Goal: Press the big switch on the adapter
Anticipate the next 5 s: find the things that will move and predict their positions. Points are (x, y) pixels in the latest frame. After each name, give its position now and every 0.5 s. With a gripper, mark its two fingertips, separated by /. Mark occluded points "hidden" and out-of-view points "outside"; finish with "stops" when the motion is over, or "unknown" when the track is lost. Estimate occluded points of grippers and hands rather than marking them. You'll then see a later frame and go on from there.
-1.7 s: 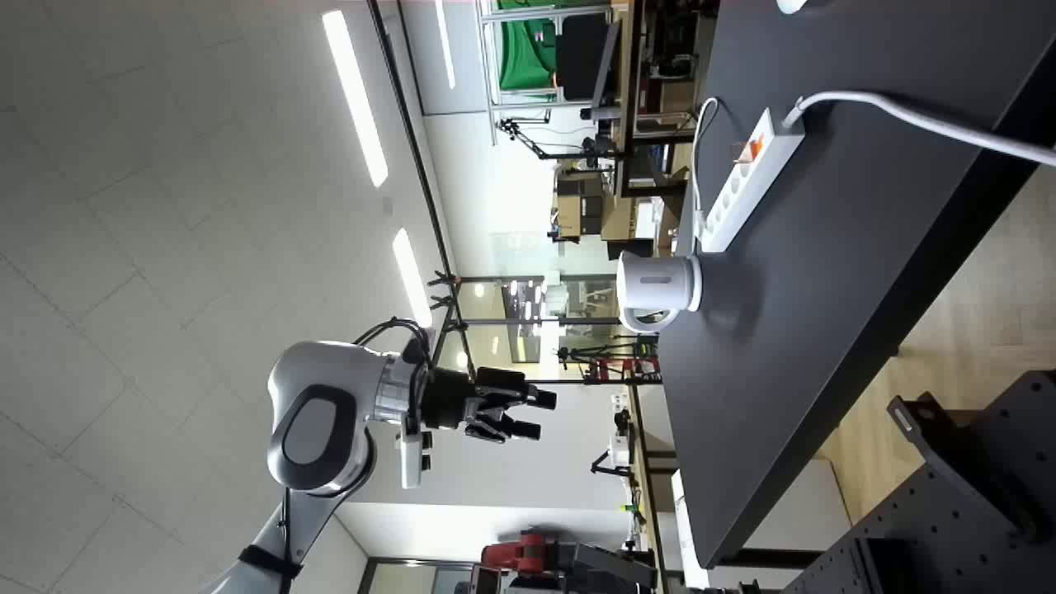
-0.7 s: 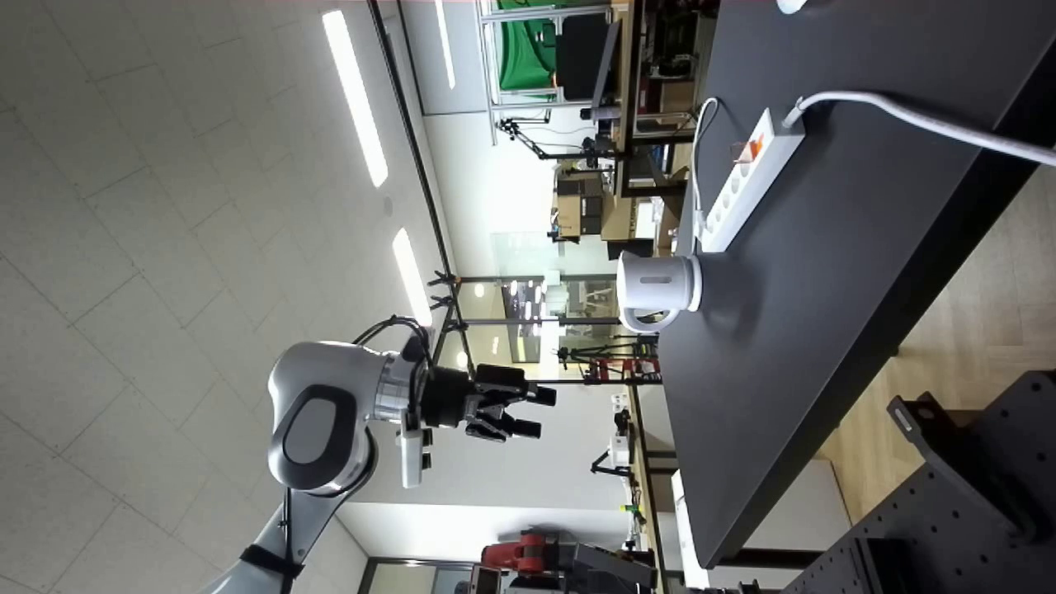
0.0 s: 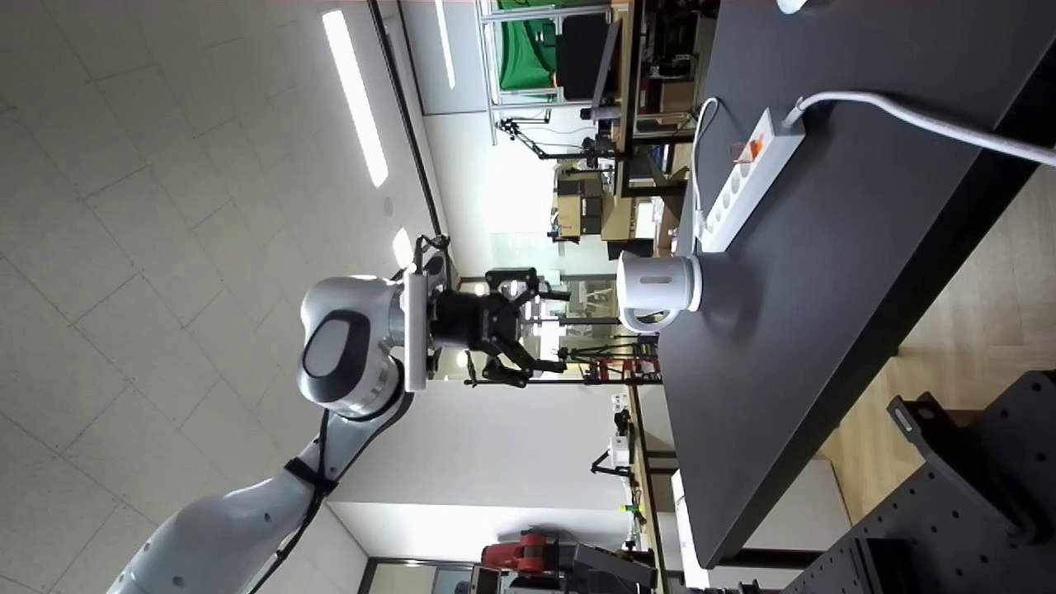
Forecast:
gripper: (569, 298)/(564, 364) (575, 278)/(568, 347) (573, 265)/(571, 333) (608, 227)/(610, 283) (646, 176)/(648, 199) (673, 161)/(673, 162) (713, 151)/(713, 151) (720, 146)/(720, 146) (721, 146)/(720, 147) (727, 150)/(727, 150) (731, 144)/(731, 145)

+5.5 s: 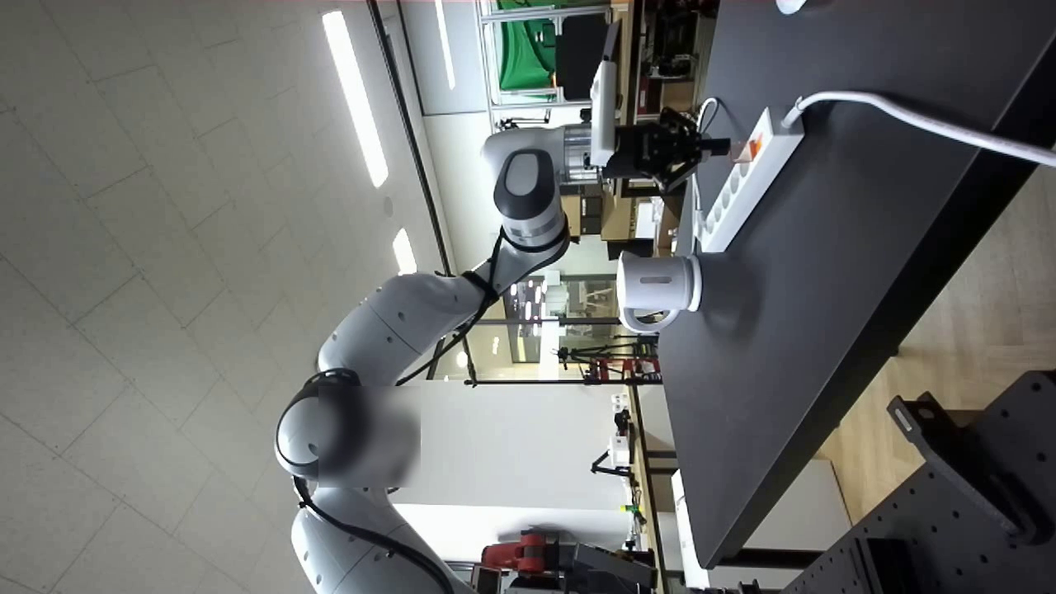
gripper: (731, 144)/(731, 145) (729, 146)/(729, 146) (733, 140)/(733, 141) (741, 136)/(741, 136) (739, 137)/(739, 138) (746, 138)/(746, 139) (755, 138)/(755, 139) (762, 138)/(762, 139) (763, 138)/(763, 139) (761, 142)/(761, 142) (758, 150)/(759, 150)

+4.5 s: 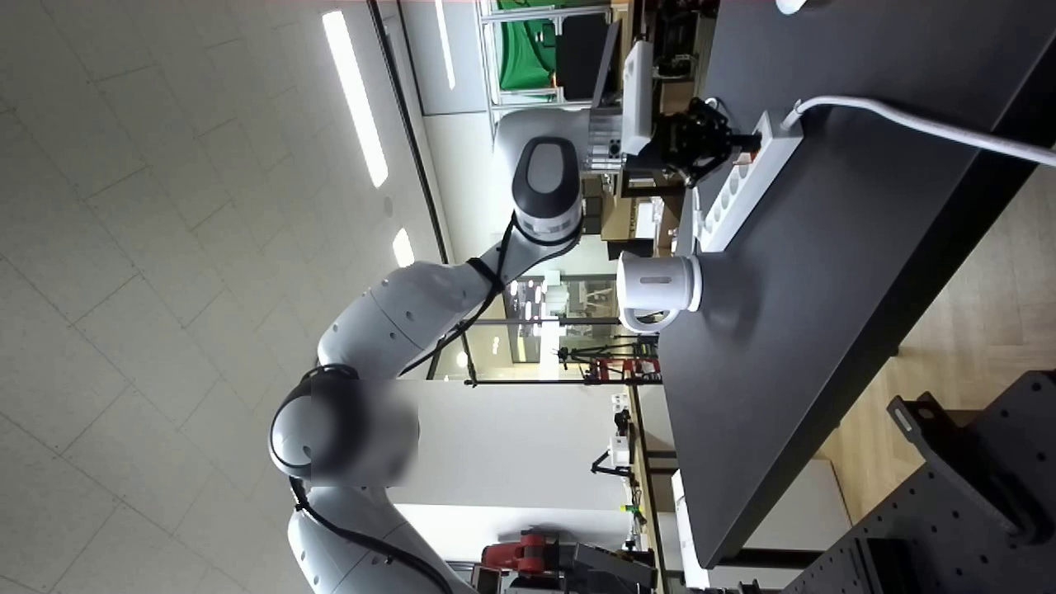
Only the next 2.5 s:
gripper: (762, 141)/(762, 142) (758, 148)/(759, 149) (757, 164)/(757, 164) (714, 169)/(715, 169) (647, 168)/(654, 183) (631, 173)/(647, 215)

